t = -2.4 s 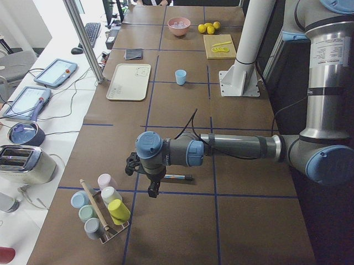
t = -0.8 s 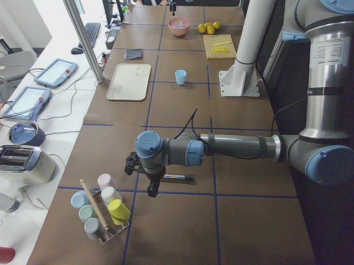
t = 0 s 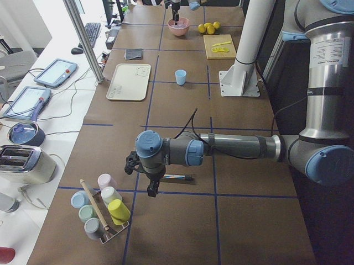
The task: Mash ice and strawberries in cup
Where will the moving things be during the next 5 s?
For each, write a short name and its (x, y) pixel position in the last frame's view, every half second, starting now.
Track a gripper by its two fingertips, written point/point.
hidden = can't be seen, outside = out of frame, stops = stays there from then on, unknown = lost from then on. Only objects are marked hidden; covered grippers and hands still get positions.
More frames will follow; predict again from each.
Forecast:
robot's right gripper: (176, 26)/(174, 22) (176, 27)/(174, 23) (175, 26)/(174, 25) (168, 23)/(168, 21) (166, 31)/(166, 30) (169, 53)/(169, 52) (174, 67)/(175, 65) (179, 73)/(180, 71) (180, 75)/(181, 69) (172, 66)/(173, 59) (168, 43)/(166, 37)

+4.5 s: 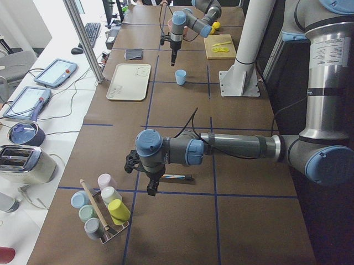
robot's right gripper: (172, 66)/(173, 59) (168, 43)/(166, 37) (175, 28)/(172, 23) (181, 24)/(177, 19) (182, 26)/(178, 21) (183, 29)/(179, 24) (183, 30)/(179, 26) (182, 30)/(179, 28) (180, 29)/(179, 27) (174, 25)/(173, 24) (171, 37)/(171, 36)

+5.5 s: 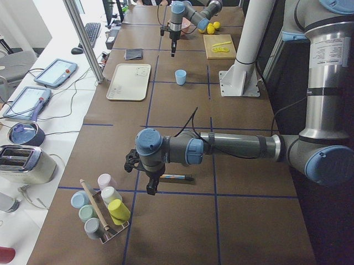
robot's right gripper: (172, 58)/(173, 56) (178, 72)/(178, 70) (181, 75)/(181, 73) (179, 75)/(180, 68) (169, 54)/(169, 48) (172, 29)/(170, 23) (178, 23)/(175, 18) (178, 24)/(175, 19) (179, 25)/(176, 21) (181, 26)/(179, 22) (182, 26)/(180, 23)

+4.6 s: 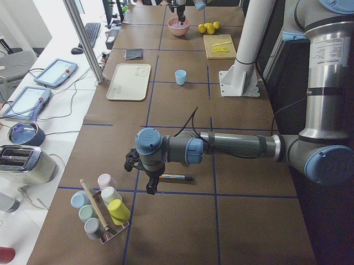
robot's left gripper: (155, 191)/(161, 171) (154, 190)/(160, 171) (154, 190)/(160, 171) (154, 191)/(161, 171) (155, 190)/(161, 171) (154, 190)/(161, 171) (154, 190)/(161, 171) (155, 191)/(161, 171) (154, 190)/(160, 171) (153, 187)/(160, 168) (149, 184)/(156, 166)
robot's right gripper: (182, 26)/(179, 22) (182, 25)/(180, 24) (180, 24)/(179, 23) (174, 31)/(173, 29) (175, 48)/(175, 46) (177, 64)/(177, 62) (178, 72)/(178, 70) (179, 73)/(179, 70) (178, 73)/(179, 65) (168, 60)/(169, 52) (163, 37)/(162, 30)

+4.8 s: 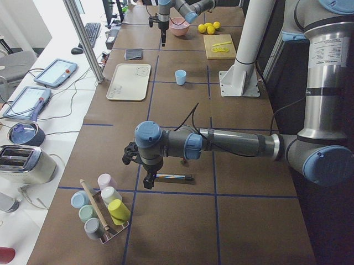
small red strawberry: (184, 161) (184, 161) (184, 161) (184, 161) (184, 161) (184, 161) (184, 161) (184, 161) (184, 161) (181, 153) (176, 139)
robot's left gripper: (152, 186)/(159, 167) (144, 180)/(152, 162) (141, 177)/(149, 160) (141, 172)/(150, 155) (155, 167)/(160, 151) (166, 168)/(170, 153) (173, 164)/(176, 150) (178, 166)/(181, 152) (180, 168)/(184, 155) (182, 164)/(183, 159) (179, 157)/(181, 152)
robot's right gripper: (163, 48)/(163, 41) (166, 25)/(163, 19) (175, 9)/(172, 4) (182, 4)/outside stops

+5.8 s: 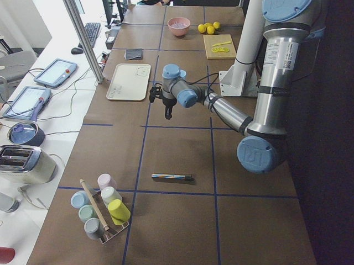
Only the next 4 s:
small red strawberry: (169, 117) (172, 101) (175, 84) (178, 68) hidden hidden hidden hidden hidden
robot's left gripper: (168, 118)/(169, 113) (168, 83)/(168, 79) (176, 71)/(175, 67) (178, 68)/(177, 65) (180, 69)/(178, 63) (180, 70)/(178, 61) (171, 87)/(172, 77) (151, 117)/(157, 104) (151, 149)/(157, 133)

